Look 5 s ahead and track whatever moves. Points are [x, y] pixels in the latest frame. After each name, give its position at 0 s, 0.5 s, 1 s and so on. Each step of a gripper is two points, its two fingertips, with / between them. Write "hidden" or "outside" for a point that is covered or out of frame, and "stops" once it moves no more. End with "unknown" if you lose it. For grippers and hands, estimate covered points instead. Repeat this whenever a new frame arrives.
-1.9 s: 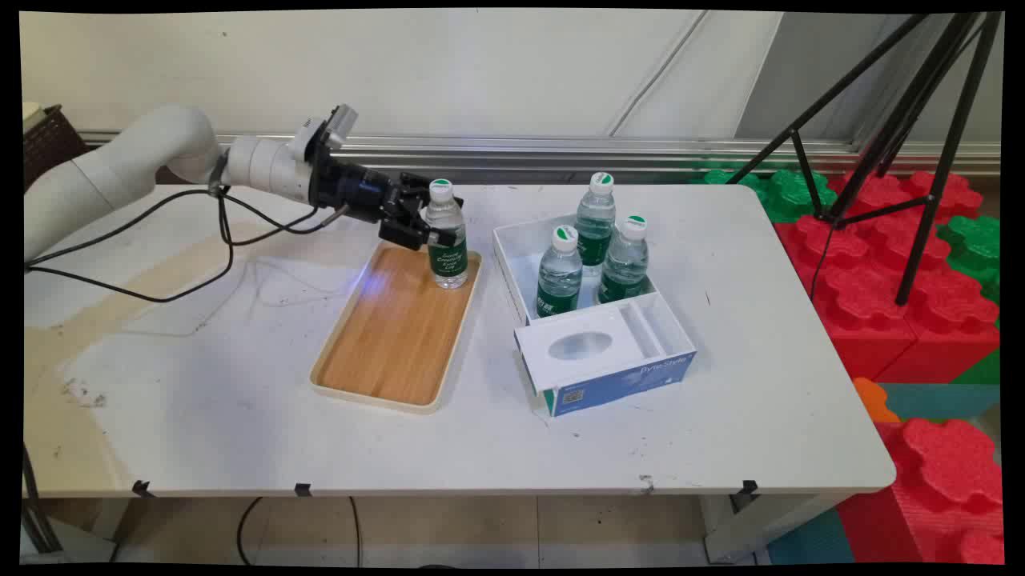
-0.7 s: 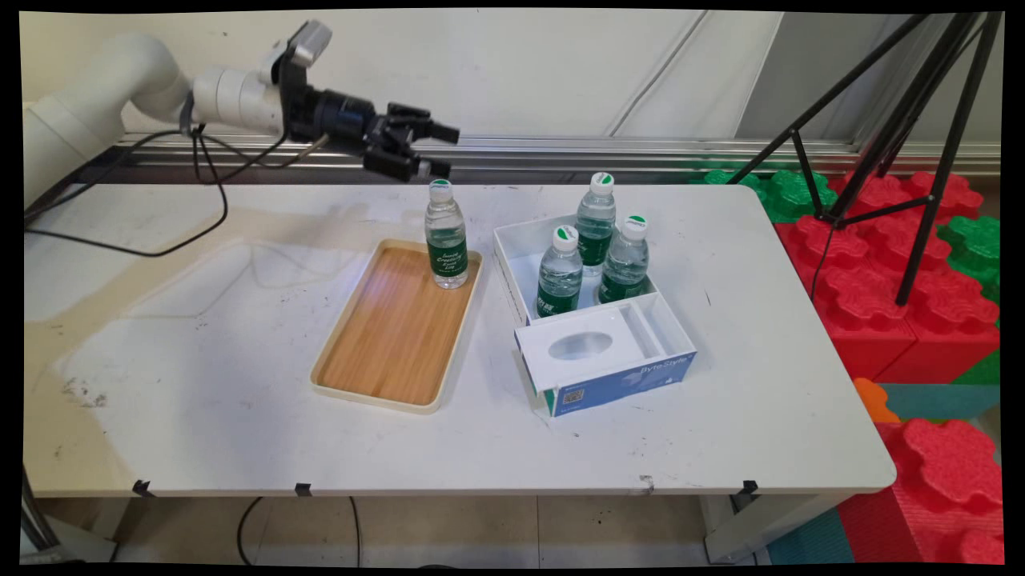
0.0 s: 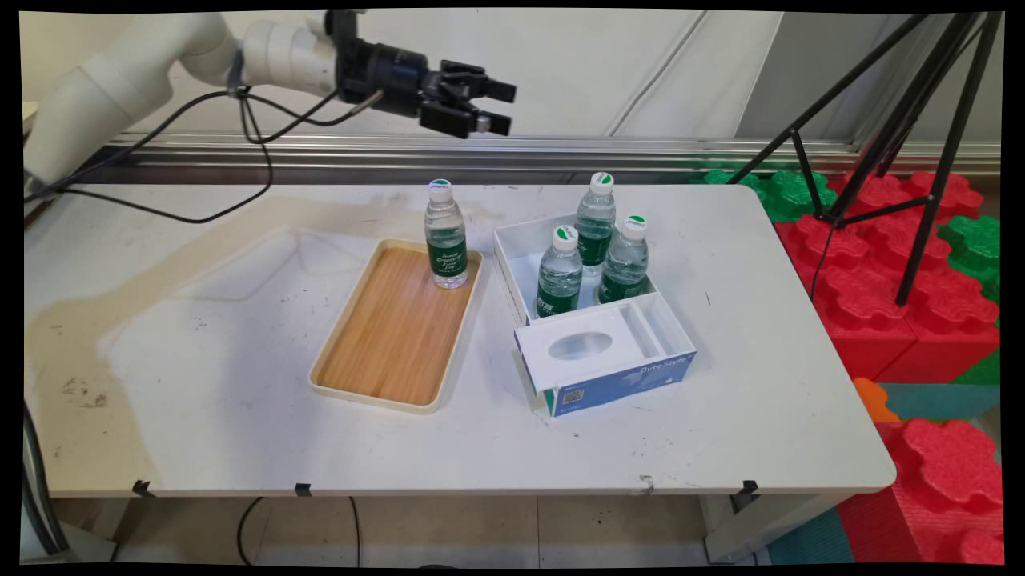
black robot gripper: [509, 125]/[516, 93] [551, 132]/[553, 102] [571, 157]/[571, 128] [579, 185]/[579, 156] [582, 204]/[582, 175] [589, 214]/[589, 185] [594, 223]/[594, 194] [597, 227]/[596, 198] [600, 231]/[598, 201] [607, 227]/[605, 204] [606, 218]/[605, 199]

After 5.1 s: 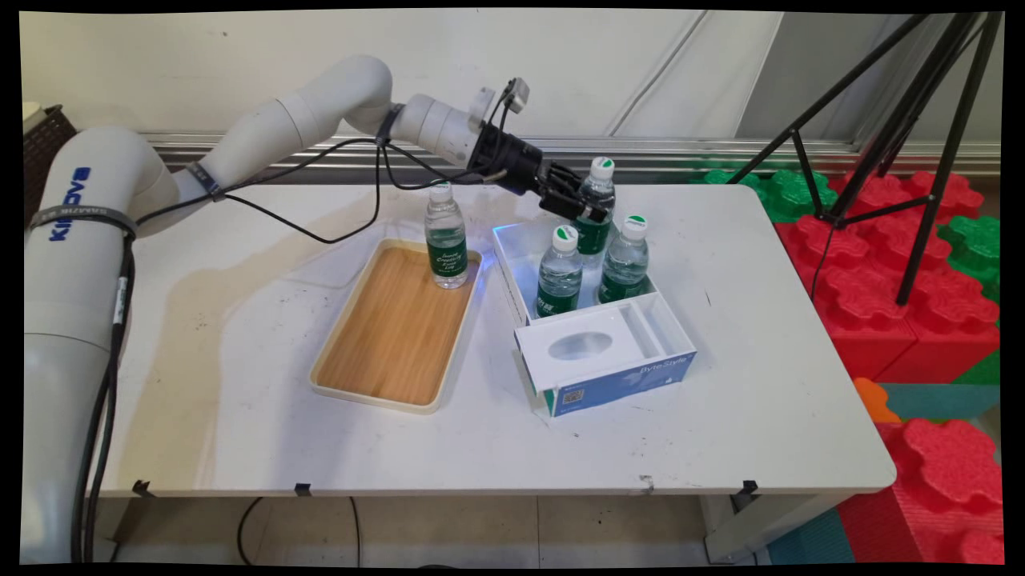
water bottle with green label: [594, 211] [580, 177] [566, 143] [539, 116] [502, 95] [462, 93] [427, 113] [397, 140] [367, 168] [366, 196] [376, 214]
black robot gripper: [605, 216]/[604, 197] [591, 179]/[590, 159] [577, 141]/[577, 121] [550, 113]/[551, 93] [513, 92]/[515, 75] [471, 92]/[475, 74] [435, 111]/[440, 92] [404, 140]/[410, 119] [373, 170]/[380, 147] [372, 198]/[380, 174] [382, 216]/[389, 192]

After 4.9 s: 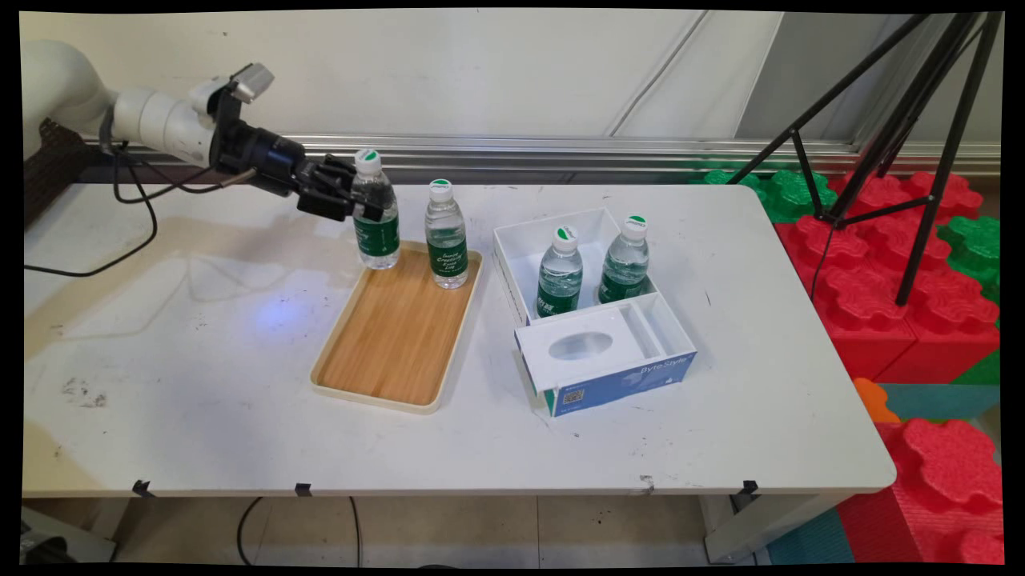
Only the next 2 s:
water bottle with green label: [375, 211] [379, 223] [386, 224] [393, 224] [400, 224]
black robot gripper: [381, 213]/[388, 189] [386, 226]/[392, 202] [392, 228]/[398, 204] [399, 228]/[405, 204] [405, 229]/[412, 205]

